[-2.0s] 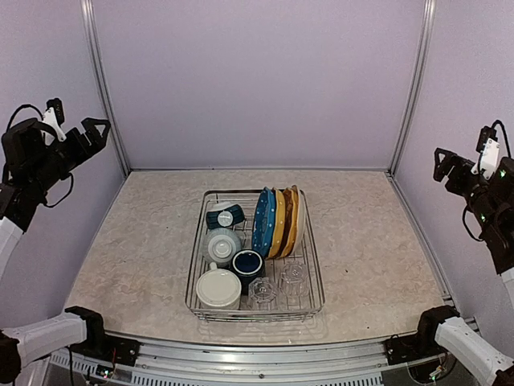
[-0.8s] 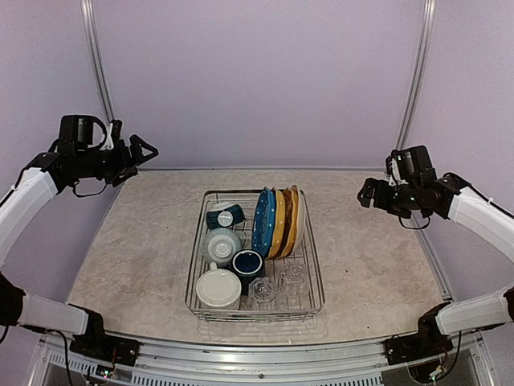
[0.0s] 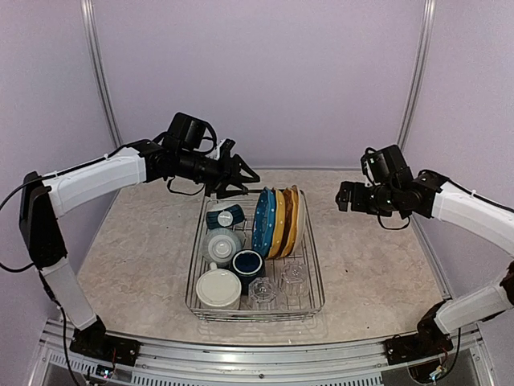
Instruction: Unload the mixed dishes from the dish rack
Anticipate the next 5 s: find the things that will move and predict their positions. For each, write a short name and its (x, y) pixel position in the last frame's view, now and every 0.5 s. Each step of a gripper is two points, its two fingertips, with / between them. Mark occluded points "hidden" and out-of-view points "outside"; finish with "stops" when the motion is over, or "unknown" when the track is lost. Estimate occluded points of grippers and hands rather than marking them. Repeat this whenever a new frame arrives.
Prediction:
blue polka-dot plate: (263, 223) (263, 223) (264, 223) (264, 223) (263, 222) (262, 219) (263, 212) (265, 203) (260, 197) (257, 194) (250, 195)
robot's left gripper: (248, 191)/(258, 180) (269, 204)/(275, 198) (272, 206)/(278, 202) (276, 203)/(277, 202) (272, 202)/(273, 201) (263, 196)/(264, 195) (263, 184)/(264, 183) (266, 171)/(267, 170) (262, 163)/(263, 162) (261, 159)/(262, 158) (256, 161)/(256, 160)
robot's right gripper: (336, 199)/(368, 203) (350, 199)/(381, 203) (353, 200)/(384, 205) (351, 201)/(383, 206) (351, 199)/(383, 204) (348, 198)/(379, 203) (343, 193)/(374, 197) (285, 189)/(319, 183) (257, 200)/(291, 186) (256, 189)/(276, 182) (259, 180)/(267, 178)

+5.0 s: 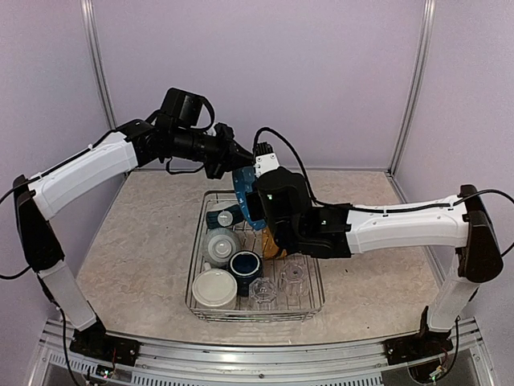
blue polka-dot plate: (250, 195) (246, 199) (283, 177) (334, 144) (363, 203) (370, 233) (366, 239) (366, 246) stops
robot's left gripper: (255, 160)/(256, 160) (240, 155)/(258, 124) (194, 132)/(215, 109) (163, 138)/(190, 129) (171, 145)/(198, 140) (176, 147)/(202, 143) (185, 154)/(211, 151) (199, 168)/(225, 165) (249, 196)/(266, 179) (271, 194)/(282, 182) (281, 204)/(289, 196)
robot's right gripper: (258, 180)/(267, 178) (258, 183)/(265, 180) (282, 151)/(289, 152) (362, 134)/(367, 137) (407, 196)/(410, 200) (392, 223)/(395, 227) (386, 230)/(390, 234) (395, 223)/(413, 234) (383, 213)/(410, 222) (395, 208)/(422, 218) (398, 203)/(425, 213)

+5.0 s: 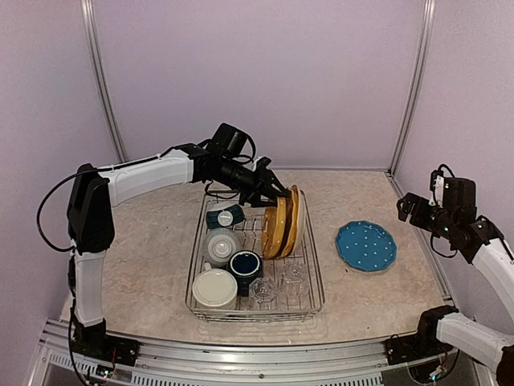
yellow polka-dot plate: (274, 223) (275, 223) (275, 223) (275, 223) (276, 221) (278, 214) (277, 212) (273, 209) (264, 204) (258, 198) (306, 166)
robot's left gripper: (281, 204)/(289, 196) (280, 205)/(287, 199) (283, 202)/(286, 199) (281, 199)/(282, 198) (281, 192)/(282, 192) (282, 182)/(282, 181) (282, 180)/(282, 179) (282, 177)/(282, 177) (264, 174)/(279, 157) (205, 153)/(228, 132) (134, 130)/(157, 112)
robot's right gripper: (398, 203)/(425, 213) (398, 201)/(424, 212) (395, 201)/(421, 212) (392, 200)/(417, 211) (365, 192)/(390, 200) (292, 205)/(321, 199) (266, 216)/(292, 206) (270, 206)/(284, 202) (274, 200)/(282, 199) (269, 194)/(276, 192) (308, 160)/(314, 160)

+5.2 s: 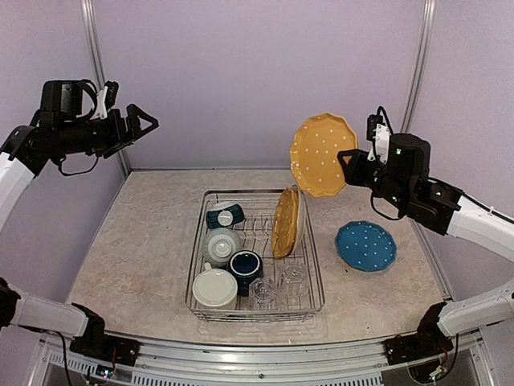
yellow polka-dot plate: (324, 154) (378, 201) (373, 227) (371, 233) (368, 238) (369, 242) stops
robot's left gripper: (132, 138)/(157, 123) (138, 156)/(161, 140) (144, 160)/(164, 143) (145, 160)/(165, 143) (147, 161)/(165, 143) (150, 163)/(168, 144) (150, 163)/(168, 145) (154, 164)/(172, 146) (158, 165)/(177, 149) (162, 167)/(182, 152) (163, 167)/(183, 152)
robot's right gripper: (340, 154)/(345, 155) (392, 199)/(397, 202) (390, 221)/(393, 224) (386, 235)/(388, 238) (383, 235)/(386, 238) (381, 240)/(393, 251) (390, 226)/(410, 241) (391, 231)/(409, 242) (383, 237)/(400, 247) (381, 228)/(405, 239) (349, 189)/(377, 198)

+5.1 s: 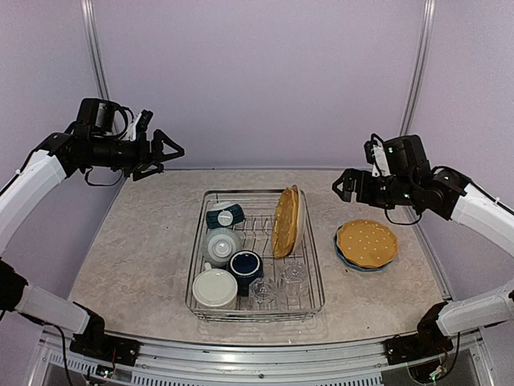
robot's left gripper: (164, 167)/(183, 152) (164, 166)/(183, 152) (166, 167)/(185, 152) (216, 197)/(235, 183) (270, 194)/(281, 183) (290, 198)/(296, 192) (292, 201)/(297, 196) (293, 203)/(297, 199) (295, 200)/(296, 199) (280, 200)/(281, 200) (278, 200)/(279, 200)
robot's right gripper: (334, 186)/(363, 193) (272, 196)/(303, 197) (286, 192)/(317, 193) (297, 195)/(304, 195) (308, 178)/(326, 180) (346, 173)/(366, 177) (353, 176)/(373, 181) (350, 179)/(370, 184) (337, 186)/(359, 190) (287, 206)/(311, 202) (269, 223)/(285, 218)

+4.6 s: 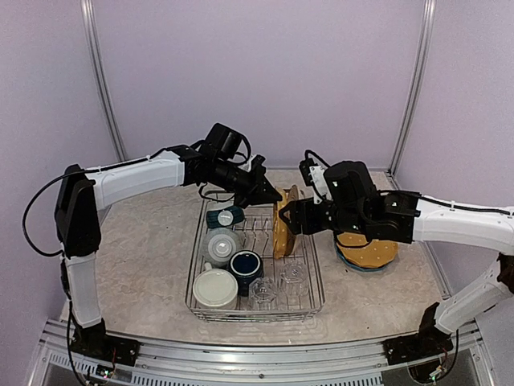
yellow polka-dot plate: (280, 223) (279, 223) (278, 223) (275, 215) (273, 207) (273, 198) (265, 188) (347, 149) (380, 196) (376, 217) (372, 231)
robot's left gripper: (279, 200)/(280, 199) (277, 200)/(278, 199) (280, 199)/(281, 199) (277, 196)/(280, 192) (242, 177)/(261, 160) (148, 135)/(170, 116) (140, 153)/(166, 140) (143, 157)/(168, 145) (148, 160)/(171, 148) (151, 162)/(173, 149) (153, 164)/(175, 151)
robot's right gripper: (280, 214)/(303, 209) (266, 220)/(283, 216) (269, 225)/(287, 221) (277, 217)/(285, 216) (277, 203)/(286, 201) (281, 196)/(289, 194) (275, 183)/(283, 182) (367, 145)/(373, 148) (398, 212)/(402, 215) (391, 219)/(394, 223) (388, 228)/(390, 232)

